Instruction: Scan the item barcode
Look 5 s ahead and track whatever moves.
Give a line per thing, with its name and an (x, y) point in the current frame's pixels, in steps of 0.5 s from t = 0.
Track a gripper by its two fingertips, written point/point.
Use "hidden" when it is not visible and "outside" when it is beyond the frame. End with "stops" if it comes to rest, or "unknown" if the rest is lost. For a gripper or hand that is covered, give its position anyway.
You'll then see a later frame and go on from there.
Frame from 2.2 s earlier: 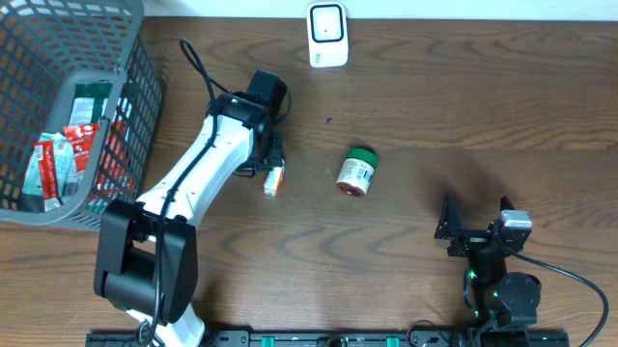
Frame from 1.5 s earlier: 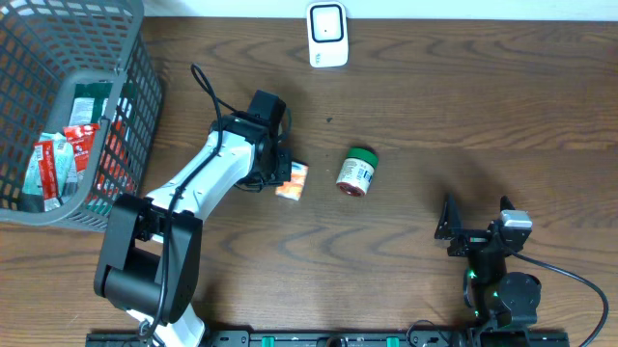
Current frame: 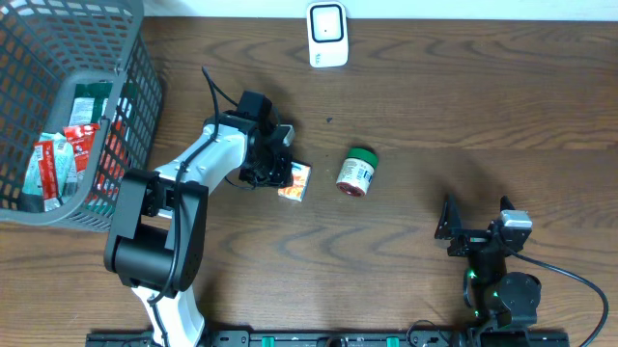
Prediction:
small orange box: (295, 181) (276, 161) hidden (257, 168) (256, 168) (257, 169) (259, 170) hidden (259, 170) stops
robot's left gripper: (284, 183)/(290, 183) (264, 164)/(266, 164) (242, 162)/(244, 162) (245, 173)/(246, 173) (246, 174)/(252, 174) (247, 171)/(257, 172) (254, 171)/(262, 172) (255, 167)/(267, 168) (236, 162)/(266, 159) (242, 164)/(272, 159) (245, 174)/(269, 171)

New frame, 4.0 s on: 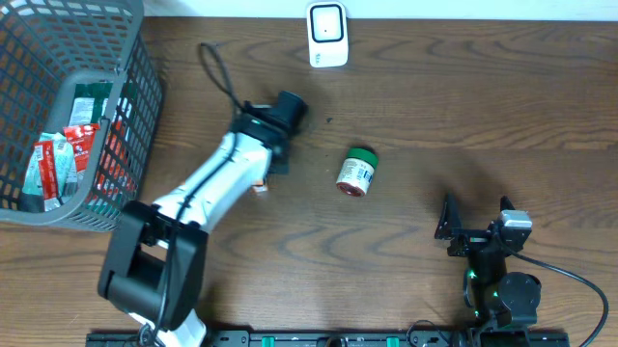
red snack bag: (97, 159) (97, 159) (97, 159) (97, 159) (97, 159) hidden (97, 159) (97, 159) (97, 159) (59, 123) (65, 77)
robot's left gripper: (236, 162)/(266, 159) (242, 164)/(272, 159) (245, 174)/(269, 171) (245, 174)/(269, 171) (237, 150)/(270, 147) (60, 62)/(105, 43) (5, 138)/(41, 107) (61, 165)/(93, 140) (91, 171)/(103, 161) (75, 148)/(78, 146) (4, 82)/(7, 79)

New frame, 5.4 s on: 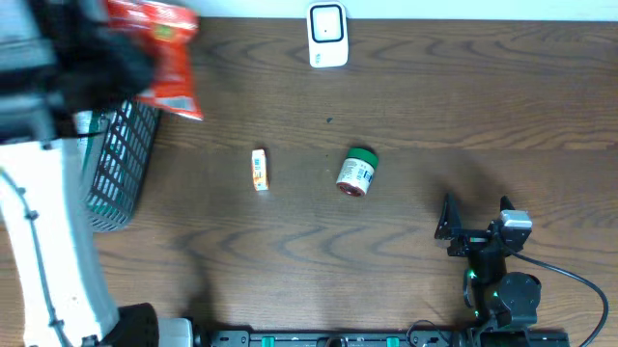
red snack bag: (153, 58) (203, 87) (254, 116) (304, 146) (303, 146) (302, 147) (302, 147) (307, 146) (314, 146) stops
robot's left gripper: (153, 69)/(156, 67) (292, 112)/(295, 111) (299, 134)/(303, 132) (302, 123)/(310, 122) (298, 144)/(301, 144) (300, 154)/(305, 154) (277, 119)/(286, 119) (268, 138)/(277, 137) (280, 142)/(290, 141) (209, 71)/(228, 65) (8, 88)/(31, 67)

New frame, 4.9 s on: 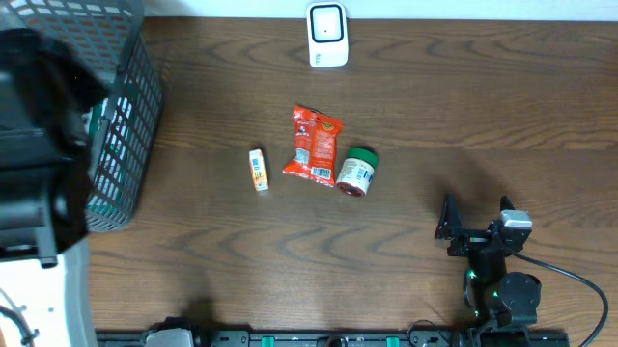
red stick sachet: hidden (47, 175) (47, 175) hidden hidden hidden hidden hidden (39, 82) hidden hidden
grey plastic basket: (70, 112) (70, 112) (70, 112) (70, 112) (70, 112) (70, 112) (70, 112) (70, 112) (85, 115) (149, 128) (176, 135)
green and white 3M package: (99, 147) (99, 147) (99, 147) (99, 147) (99, 147) (98, 147) (97, 147) (97, 147) (121, 149) (202, 160) (216, 168)
mint wipes pack: hidden (50, 166) (50, 166) (50, 166) (50, 166) (51, 166) (52, 166) (53, 166) (84, 173) (179, 200) (195, 208)
robot's left gripper: (40, 72)/(60, 56) (1, 131)/(33, 103) (25, 180)/(55, 159) (35, 192)/(65, 171) (46, 195)/(74, 173) (41, 199)/(68, 176) (64, 195)/(70, 189) (29, 162)/(30, 159) (116, 106)/(118, 104) (209, 115)/(211, 114) (147, 86)/(150, 85)

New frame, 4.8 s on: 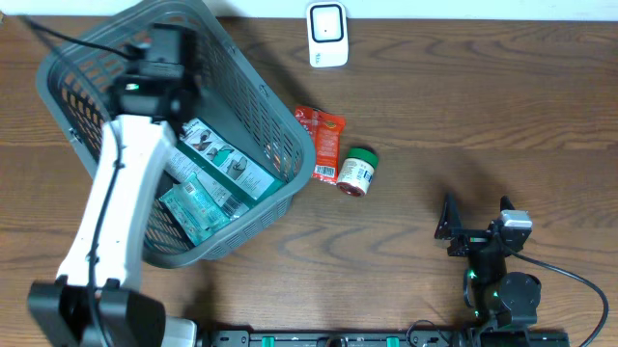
red stick sachet: hidden (193, 39) (292, 84) (351, 112) hidden hidden (196, 108) hidden (250, 121) (251, 126) (253, 126)
grey plastic basket: (176, 135) (176, 135) (166, 134) (147, 139) (114, 153) (82, 156) (75, 154) stops
green and white 3M package: (216, 168) (216, 168) (205, 168) (187, 172) (158, 183) (123, 189) (113, 190) stops
mint wipes pack: (195, 208) (195, 208) (189, 208) (168, 212) (124, 222) (86, 225) (79, 227) stops
robot's left gripper: (160, 106)/(162, 105) (229, 74)/(232, 73) (361, 109)/(364, 109) (313, 149)/(316, 149) (214, 158)/(216, 158) (167, 137)/(170, 136) (207, 126)/(210, 125) (233, 124)/(235, 123) (232, 137)/(254, 132) (237, 133)/(267, 126) (258, 143)/(287, 134)

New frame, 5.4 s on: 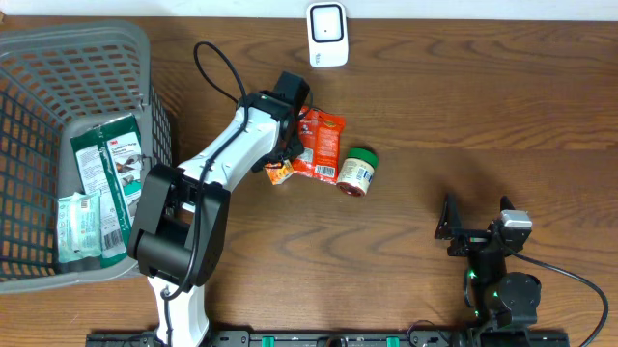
robot's left gripper: (258, 161)/(284, 150) (265, 163)/(278, 157) (267, 162)/(275, 159) (270, 155)/(278, 153) (272, 151)/(280, 149) (275, 156)/(293, 152) (265, 150)/(287, 146) (268, 150)/(291, 147) (270, 156)/(293, 154) (259, 153)/(278, 152) (255, 153)/(274, 152)

